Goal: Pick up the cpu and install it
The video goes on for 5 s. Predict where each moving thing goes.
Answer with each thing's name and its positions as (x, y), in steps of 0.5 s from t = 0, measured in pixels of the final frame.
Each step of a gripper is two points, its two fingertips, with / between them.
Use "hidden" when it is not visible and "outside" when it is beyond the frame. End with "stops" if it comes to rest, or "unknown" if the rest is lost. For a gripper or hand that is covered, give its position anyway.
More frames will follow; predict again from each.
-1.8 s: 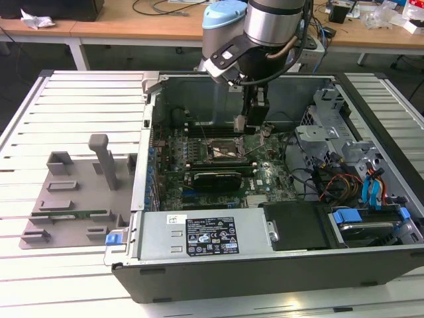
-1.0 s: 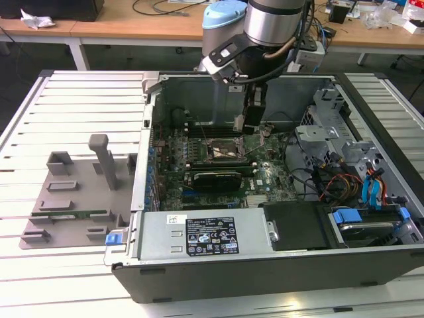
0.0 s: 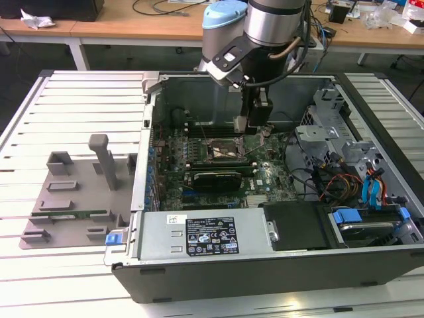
square silver CPU: (242, 125) (242, 125) (242, 125) (242, 126) (242, 127) (240, 128) (239, 130) (237, 132) (236, 133) (235, 135) (235, 136)
gripper: (248, 138)/(245, 122) (249, 138)/(244, 122) (249, 138)/(244, 123) (248, 139)/(244, 123) (248, 140)/(244, 124) (248, 141)/(244, 125) (247, 142)/(243, 127) (243, 144)/(239, 129) (242, 146)/(238, 131) stops

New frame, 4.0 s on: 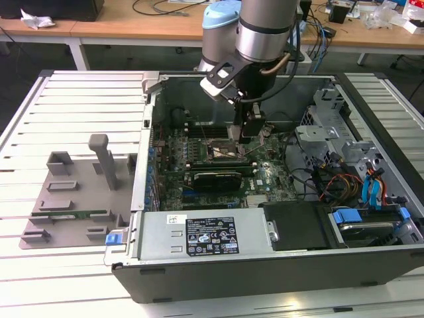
square silver CPU: (236, 133) (235, 135) (235, 136) (234, 138) (234, 140) (234, 141) (233, 142) (232, 142) (230, 141) stops
gripper: (242, 146)/(238, 131) (242, 147)/(238, 132) (242, 149)/(238, 134) (241, 150)/(237, 135) (241, 152)/(237, 136) (241, 152)/(237, 137) (240, 154)/(236, 139) (237, 150)/(233, 135) (234, 150)/(230, 136) stops

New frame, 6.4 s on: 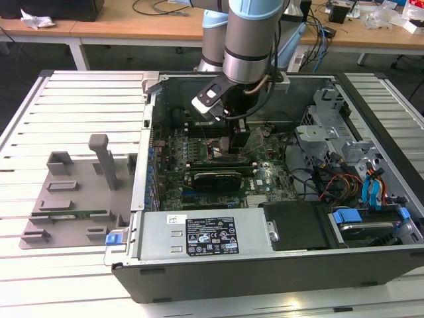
gripper: (232, 155)/(229, 141) (229, 155)/(226, 141) (227, 157)/(224, 144) stops

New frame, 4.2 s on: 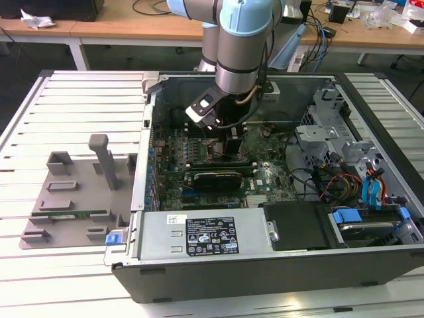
gripper: (226, 161)/(223, 145) (226, 160)/(223, 146) (226, 159)/(223, 145) (225, 159)/(223, 146) (225, 160)/(223, 146) (226, 160)/(223, 144) (226, 154)/(223, 138) (226, 146)/(224, 139) (225, 139)/(225, 139) (226, 135)/(226, 134) (227, 129)/(227, 129)

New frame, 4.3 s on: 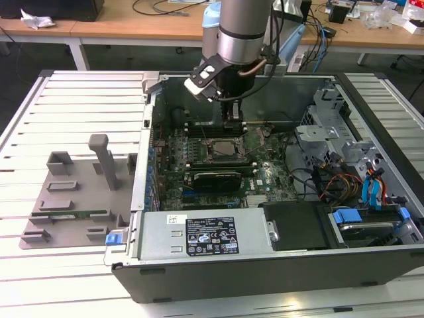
gripper: (225, 137)/(225, 137) (226, 131)/(226, 131) (227, 128)/(227, 127) (227, 124)/(227, 124) (228, 118)/(228, 117) (228, 114)/(228, 113) (228, 114)/(228, 113) (228, 114)/(228, 113) (229, 114)/(229, 113) (233, 114)/(233, 113) (240, 114)/(240, 113)

